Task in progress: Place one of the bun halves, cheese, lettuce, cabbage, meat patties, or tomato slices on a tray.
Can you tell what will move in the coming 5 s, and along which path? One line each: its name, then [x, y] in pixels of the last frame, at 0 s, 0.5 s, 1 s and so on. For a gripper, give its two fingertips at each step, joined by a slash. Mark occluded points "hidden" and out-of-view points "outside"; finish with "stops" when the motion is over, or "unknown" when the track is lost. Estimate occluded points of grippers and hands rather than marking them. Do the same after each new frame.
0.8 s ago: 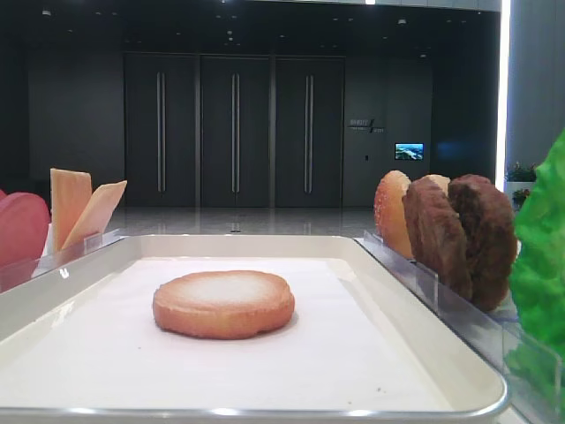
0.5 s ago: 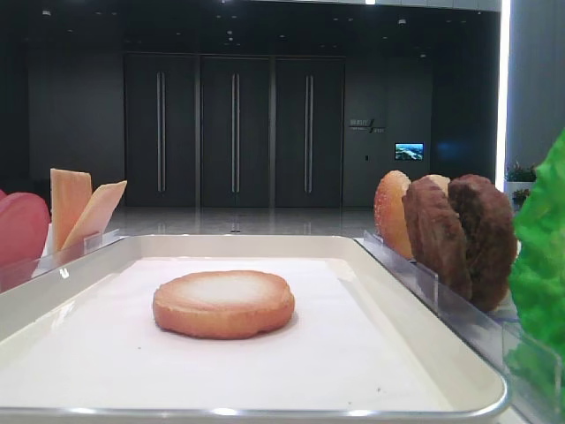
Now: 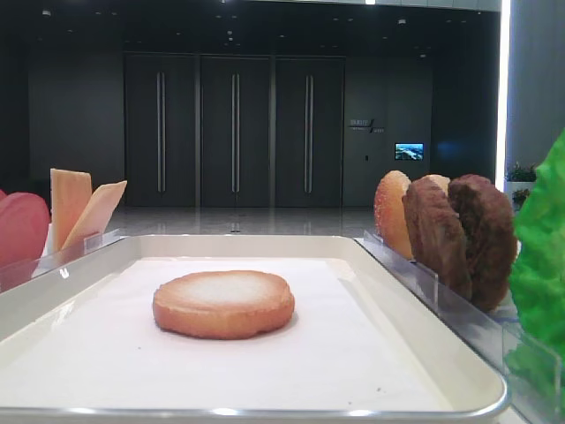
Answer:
green lettuce leaf: [547, 252] [547, 252] [547, 252] [547, 252] [547, 252] [546, 253] [481, 240] [345, 210] [210, 181] [138, 187] [139, 216]
black robot gripper: outside outside outside [533, 50]/[563, 44] [549, 100]/[563, 94] [561, 150]/[563, 148] [501, 156]/[506, 153] [368, 127]/[384, 119] [235, 98]/[262, 84] [159, 109]/[183, 107] [161, 140]/[184, 135]

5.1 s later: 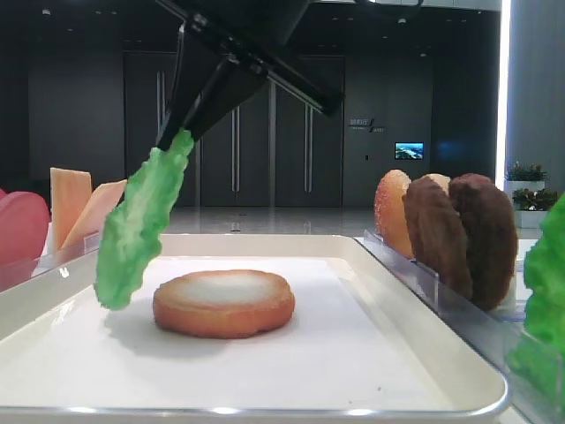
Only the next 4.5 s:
green lettuce leaf: [140, 221] [173, 234] [182, 280] [192, 291] stops
black robot gripper: [163, 146]/[186, 140] [185, 156]/[206, 153] [208, 142]/[255, 154] [309, 68]/[364, 76] [508, 19]/[537, 18] outside outside outside outside outside

